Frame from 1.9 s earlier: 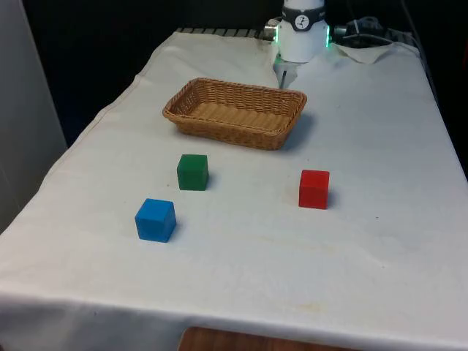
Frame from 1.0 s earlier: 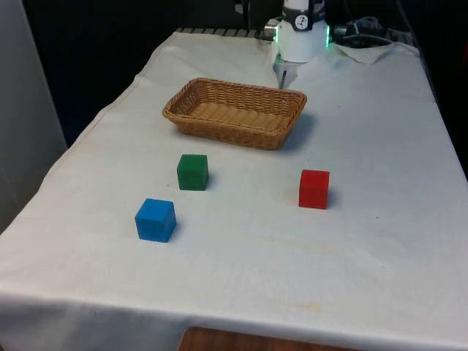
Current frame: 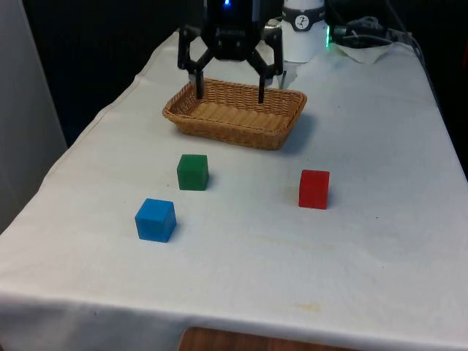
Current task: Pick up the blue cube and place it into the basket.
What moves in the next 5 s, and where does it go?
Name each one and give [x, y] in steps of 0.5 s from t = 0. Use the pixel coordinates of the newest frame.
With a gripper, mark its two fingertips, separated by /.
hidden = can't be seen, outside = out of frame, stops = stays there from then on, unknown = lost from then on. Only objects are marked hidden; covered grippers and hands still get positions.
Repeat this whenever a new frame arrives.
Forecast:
blue cube: [156, 220] [156, 220] [156, 220] [156, 220] [156, 220] [156, 220] [155, 220] [155, 220] [152, 220] [148, 217] [143, 199]
black robot gripper: [200, 99]/[260, 102] [184, 122]/[244, 124] [169, 145]/[228, 145] [154, 167]/[212, 167] [138, 180]/[196, 179] [125, 195]/[182, 195] [119, 207]/[174, 208] [120, 215]/[175, 216] [128, 221]/[171, 221] [130, 220]/[165, 221] [125, 200]/[161, 203]

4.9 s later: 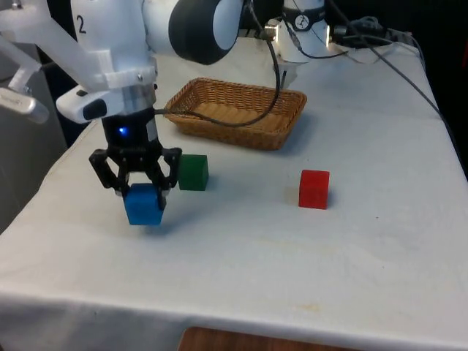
blue cube: [144, 204] [141, 177] [140, 151] [147, 132] [163, 122] [178, 112] [191, 101] [199, 90] [208, 80] [207, 74] [208, 67]
black robot gripper: [126, 205]/[162, 208] [124, 178]/[160, 181] [123, 153]/[160, 155] [129, 135]/[165, 137] [145, 124]/[181, 125] [161, 114]/[196, 114] [174, 103]/[209, 103] [183, 93]/[217, 92] [192, 83]/[224, 81] [191, 76]/[222, 75] [192, 69]/[222, 69]

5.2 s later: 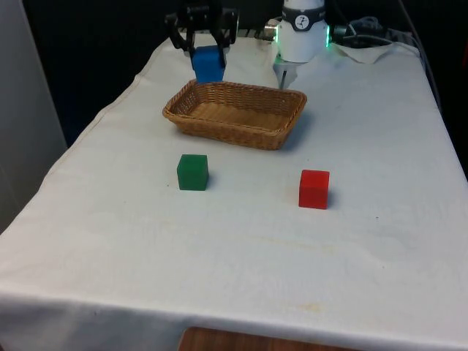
blue cube: [208, 64] [216, 58] [225, 54] [234, 62] [232, 77] [231, 91] [230, 105] [231, 109] stops
black robot gripper: [193, 67]/[223, 67] [201, 61]/[230, 60] [211, 57]/[239, 57] [220, 65]/[247, 64] [218, 81]/[245, 80] [218, 94]/[244, 94] [218, 107]/[242, 108] [216, 105]/[246, 107] [213, 98]/[250, 102] [210, 89]/[251, 93] [204, 88]/[248, 91]

